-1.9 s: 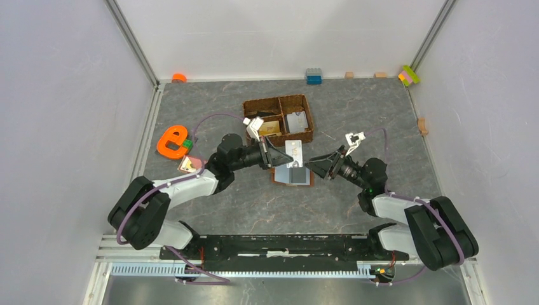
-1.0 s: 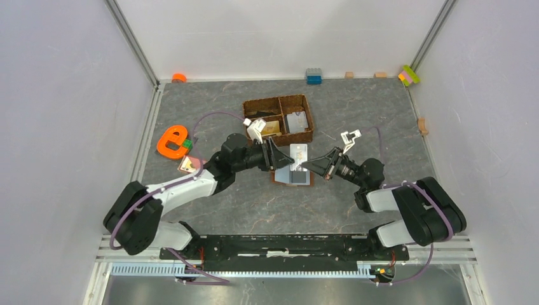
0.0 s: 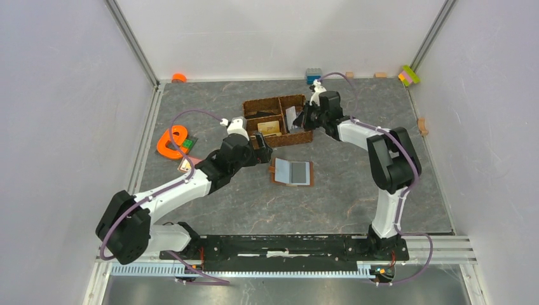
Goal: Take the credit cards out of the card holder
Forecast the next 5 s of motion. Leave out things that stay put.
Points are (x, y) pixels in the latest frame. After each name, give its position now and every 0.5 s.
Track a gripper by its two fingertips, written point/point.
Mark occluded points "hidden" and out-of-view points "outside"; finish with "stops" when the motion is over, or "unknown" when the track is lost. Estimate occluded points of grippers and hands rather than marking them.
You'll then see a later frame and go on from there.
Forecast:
brown card holder with clear sleeves: (291, 174) (291, 174) (291, 174) (299, 176) (295, 166) (292, 159) (292, 156) (297, 161) (299, 163) stops
black credit card: (298, 173) (298, 173) (298, 173) (305, 176) (301, 165) (297, 157) (297, 156) (298, 160) (294, 164) (291, 166) (288, 167)
robot's left gripper: (250, 152)/(270, 149) (258, 154)/(278, 154) (267, 166)/(286, 167) (286, 170)/(286, 170) (283, 161)/(283, 161) (277, 156)/(277, 156) (279, 155)/(279, 155) (284, 160)/(284, 160) (286, 161)/(286, 161) (285, 160)/(287, 161) (282, 158)/(289, 161)
robot's right gripper: (295, 122)/(295, 122) (294, 119)/(304, 118) (300, 167)/(319, 162) (303, 163)/(322, 159) (307, 161)/(325, 155) (311, 159)/(330, 153) (306, 165)/(323, 158) (303, 166)/(318, 158) (293, 173)/(304, 161) (299, 166)/(300, 165) (300, 168)/(301, 167)

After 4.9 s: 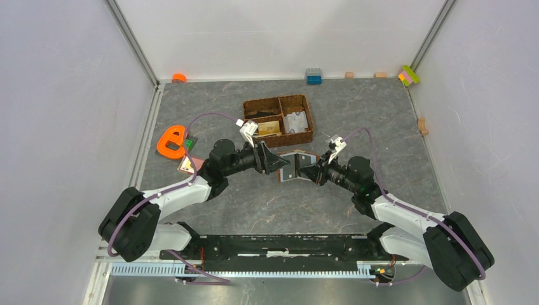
robot's right gripper: (300, 168)/(301, 167) (300, 166)/(301, 165) (309, 159)/(315, 156) (314, 158)/(323, 154) (300, 168)/(304, 163) (295, 171)/(298, 166) (296, 169)/(300, 164) (301, 165)/(301, 164) (301, 166)/(301, 165) (302, 166)/(302, 166) (306, 165)/(306, 165)

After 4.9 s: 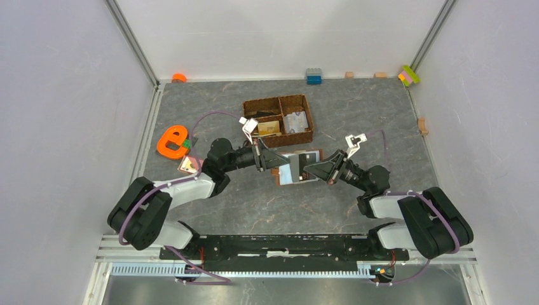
brown card holder with clear sleeves: (299, 168) (289, 165) (279, 162) (267, 154) (252, 151) (245, 150) stops
black credit card: (297, 168) (303, 164) (308, 161) (311, 160) (309, 155) (297, 143) (289, 131) (284, 118) (268, 98) hidden hidden
dark grey credit card: (308, 165) (297, 163) (286, 160) (273, 151) (257, 146) (249, 145) stops
robot's left gripper: (289, 159)/(289, 159) (282, 154)/(282, 154) (273, 156)/(273, 156) (259, 148)/(259, 148) (244, 148)/(244, 148) (233, 148)/(233, 148) (234, 148)/(234, 148) (235, 150)/(235, 150) stops
robot's right gripper: (305, 166)/(305, 166) (310, 161)/(310, 161) (314, 161)/(314, 161) (316, 161)/(316, 161) (315, 157)/(315, 157) (305, 141)/(305, 141) (291, 129)/(291, 129) (283, 112)/(283, 112) (273, 98)/(273, 98) (267, 97)/(267, 97) (266, 106)/(266, 106)

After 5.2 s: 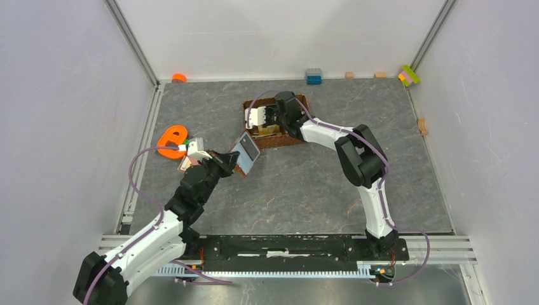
brown card holder with clear sleeves: (246, 152) (246, 153) (247, 154) (250, 155) (268, 157) (280, 159) (287, 161) (292, 162) stops
dark grey credit card: (250, 147) (251, 148) (251, 149) (255, 151) (275, 154) (288, 156) (297, 159) (302, 161) stops
robot's left gripper: (237, 151)/(237, 151) (237, 151)/(237, 151) (238, 152)/(238, 152) (242, 152)/(242, 152) (261, 154)/(261, 154) (271, 155)/(271, 155) (279, 158)/(279, 158) (280, 156)/(280, 156) (259, 148)/(265, 146) (278, 157)/(283, 159) (291, 162)/(295, 164)
robot's right gripper: (267, 107)/(267, 107) (264, 103)/(264, 99) (261, 108)/(267, 88) (271, 133)/(289, 117) (292, 161)/(310, 148) (301, 161)/(315, 152) (300, 164)/(310, 153) (301, 164)/(303, 160) stops

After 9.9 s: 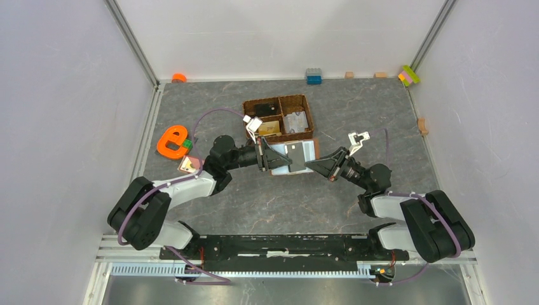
brown card holder with clear sleeves: (294, 157) (293, 158) (295, 157) (296, 157) (294, 159) (297, 160) (298, 162) (296, 166) (295, 170) stops
dark grey credit card: (296, 157) (296, 158) (295, 158) (294, 158) (290, 159) (276, 152) (269, 147) (266, 145) (263, 143) (258, 131) (261, 115)
robot's left gripper: (292, 161)/(292, 161) (291, 161)/(291, 161) (290, 160)/(290, 160) (290, 160)/(291, 161) (291, 161)/(291, 161) (274, 151)/(274, 151) (268, 148)/(268, 148) (268, 149)/(268, 149) (264, 146)/(264, 146) (250, 131)/(250, 131) (258, 119)/(258, 119)
robot's right gripper: (306, 162)/(306, 162) (306, 162)/(306, 162) (308, 161)/(308, 161) (309, 161)/(309, 161) (306, 164)/(306, 164) (312, 160)/(312, 160) (300, 169)/(300, 169) (301, 172)/(303, 172) (307, 164)/(315, 163) (310, 165)/(319, 164) (313, 162)/(322, 161)

